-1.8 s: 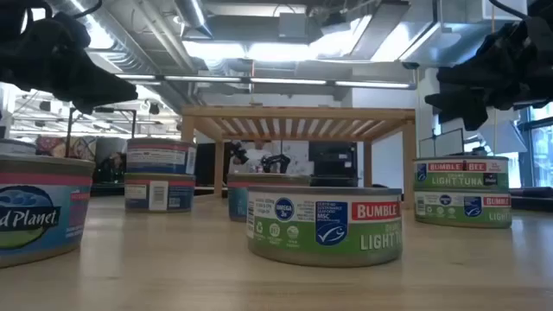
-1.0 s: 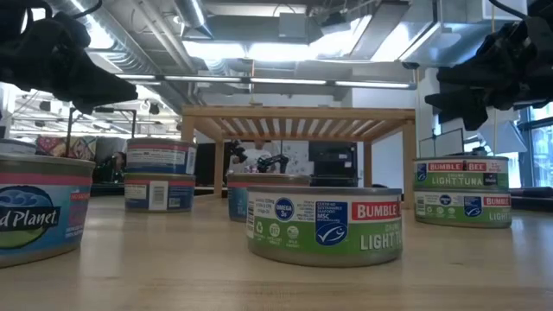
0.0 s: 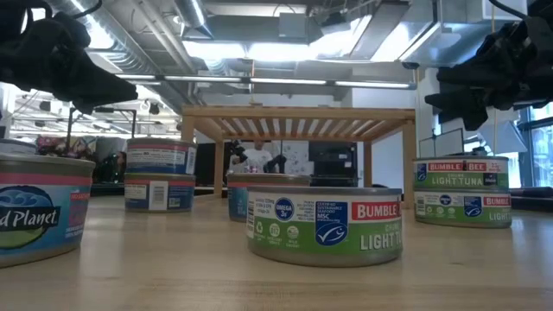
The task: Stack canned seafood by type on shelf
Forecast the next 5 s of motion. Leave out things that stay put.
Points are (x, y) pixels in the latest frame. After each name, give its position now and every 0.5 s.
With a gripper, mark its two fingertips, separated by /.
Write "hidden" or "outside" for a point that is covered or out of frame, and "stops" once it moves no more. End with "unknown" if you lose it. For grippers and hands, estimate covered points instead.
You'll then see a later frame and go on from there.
green Bumble Bee tuna can: (461, 174) (461, 174) (461, 174) (461, 174) (461, 174) (461, 174) (461, 174) (460, 174) (459, 174) (453, 174) (446, 174)
green Bumble Bee tuna can: (462, 209) (462, 209) (462, 209) (462, 209) (462, 209) (462, 209) (462, 209) (462, 209) (461, 209) (455, 208) (449, 208)
robot's left gripper: (138, 95)/(135, 89) (138, 95)/(135, 89) (138, 94)/(136, 88) (141, 77)/(139, 71) (142, 72)/(139, 66) (145, 72)/(143, 65) (158, 70)/(156, 63) (180, 46)/(178, 39) (249, 41)/(251, 36) (311, 58)/(316, 53) (329, 61)/(335, 57)
robot's right gripper: (436, 85)/(425, 105) (434, 86)/(424, 106) (462, 49)/(435, 72) (473, 28)/(441, 49) (465, 47)/(433, 63) (489, 62)/(440, 83) (542, 118)/(475, 119) (539, 168)/(493, 160) (528, 169)/(487, 161) (507, 188)/(472, 174) (505, 188)/(471, 174)

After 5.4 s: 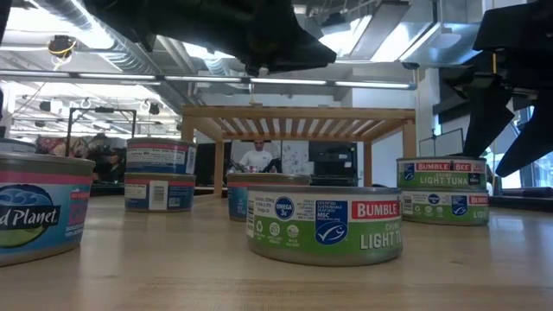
green Bumble Bee tuna can: (442, 175) (437, 175) (436, 175) (438, 174) (442, 174) (445, 174) (442, 172) (439, 170) (435, 168) (434, 162) (434, 161)
robot's left gripper: (329, 61)/(335, 57) (329, 61)/(335, 57) (329, 61)/(335, 57) (328, 60)/(335, 56) (333, 56)/(339, 50) (368, 63)/(376, 61) (394, 101)/(406, 112) (392, 119)/(400, 138) (414, 108)/(424, 125) (409, 130)/(417, 153) (408, 138)/(413, 162)
robot's right gripper: (503, 187)/(469, 174) (497, 185)/(465, 171) (498, 174)/(465, 162) (485, 172)/(469, 166) (479, 168)/(478, 168) (479, 159)/(479, 159) (473, 156)/(472, 155) (462, 151)/(462, 151) (458, 149)/(458, 149) (454, 133)/(454, 133) (451, 132)/(451, 132)

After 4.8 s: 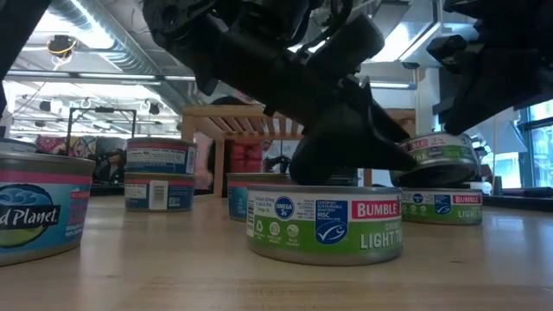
green Bumble Bee tuna can: (434, 161) (435, 161) (435, 160) (432, 157) (432, 157) (435, 154) (436, 152) (438, 120) (414, 78) (368, 59) (323, 78)
robot's left gripper: (407, 138)/(413, 162) (407, 148)/(412, 176) (410, 143)/(416, 170) (410, 143)/(416, 170) (408, 144)/(414, 171) (409, 147)/(413, 166) (410, 147)/(413, 164) (412, 123)/(418, 138) (401, 60)/(409, 71) (351, 42)/(357, 54) (303, 67)/(305, 79)
robot's right gripper: (451, 132)/(451, 132) (451, 132)/(451, 132) (449, 131)/(449, 131) (443, 126)/(443, 126) (436, 120)/(436, 120) (435, 118)/(435, 118) (439, 78)/(439, 78) (454, 61)/(454, 61) (466, 31)/(466, 31) (473, 25)/(473, 25) (475, 64)/(475, 64)

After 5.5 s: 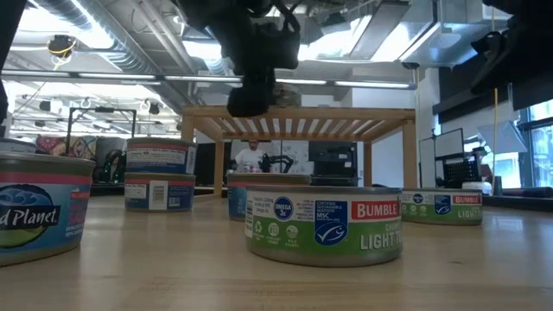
green Bumble Bee tuna can: (279, 96) (271, 97) (263, 98) (261, 99) (261, 99) (261, 98) (261, 98) (261, 97) (261, 99) stops
robot's left gripper: (276, 88)/(274, 101) (261, 89)/(258, 103) (257, 93)/(254, 107) (257, 90)/(254, 109) (259, 89)/(254, 110) (261, 84)/(258, 103) (262, 89)/(258, 106) (264, 87)/(261, 101) (264, 92)/(261, 106) (261, 91)/(259, 102) (266, 87)/(266, 93)

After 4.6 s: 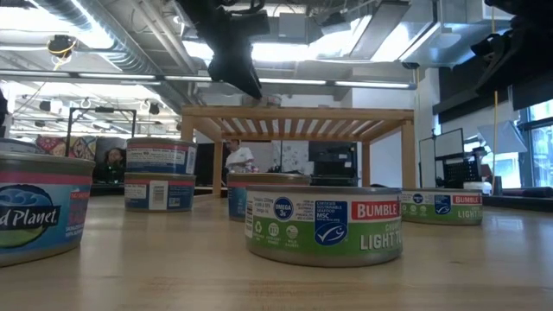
blue and pink Wild Planet can: (269, 199) (269, 199) (269, 199) (269, 199) (269, 199) (269, 199) (270, 199) (274, 198) (278, 198) (283, 197) (291, 196)
robot's left gripper: (260, 89)/(260, 98) (270, 83)/(270, 89) (279, 66)/(277, 69) (279, 61)/(279, 57) (276, 116)/(262, 118) (263, 165)/(243, 175) (257, 171)/(238, 183) (260, 185)/(249, 195) (259, 187)/(256, 191) (267, 186)/(267, 186) (284, 178)/(284, 178)
robot's right gripper: (482, 92)/(481, 92) (484, 92)/(484, 92) (487, 88)/(487, 88) (486, 66)/(470, 72) (460, 64)/(447, 69) (448, 85)/(434, 87) (429, 108)/(419, 110) (415, 87)/(403, 90) (405, 106)/(385, 109) (392, 157)/(361, 137) (390, 199)/(357, 168)

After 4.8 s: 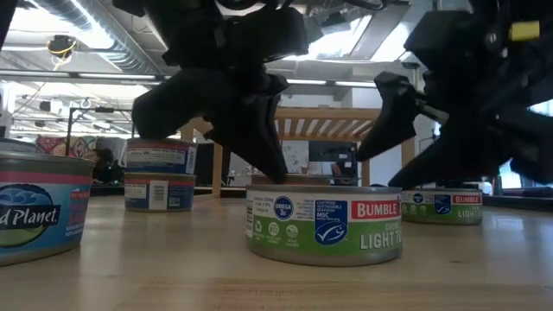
blue and pink Wild Planet can: (290, 197) (292, 195) (296, 193) (296, 192) (298, 190) (302, 184) (305, 179) (307, 174) (306, 173) (300, 170) (300, 171)
robot's left gripper: (280, 180)/(280, 180) (286, 174)/(286, 174) (289, 171)/(289, 171) (290, 170)/(290, 170) (294, 168)/(294, 168) (299, 165)/(299, 165) (302, 153)/(302, 153) (306, 152)/(306, 152) (309, 146)/(309, 146) (314, 139)/(314, 140) (302, 130)/(297, 135)
robot's right gripper: (389, 190)/(356, 161) (382, 189)/(351, 160) (374, 184)/(346, 152) (353, 172)/(330, 142) (340, 192)/(318, 155) (326, 212)/(307, 170) (327, 211)/(310, 170) (327, 208)/(312, 168) (326, 204)/(314, 173) (318, 197)/(307, 169) (317, 196)/(307, 168)

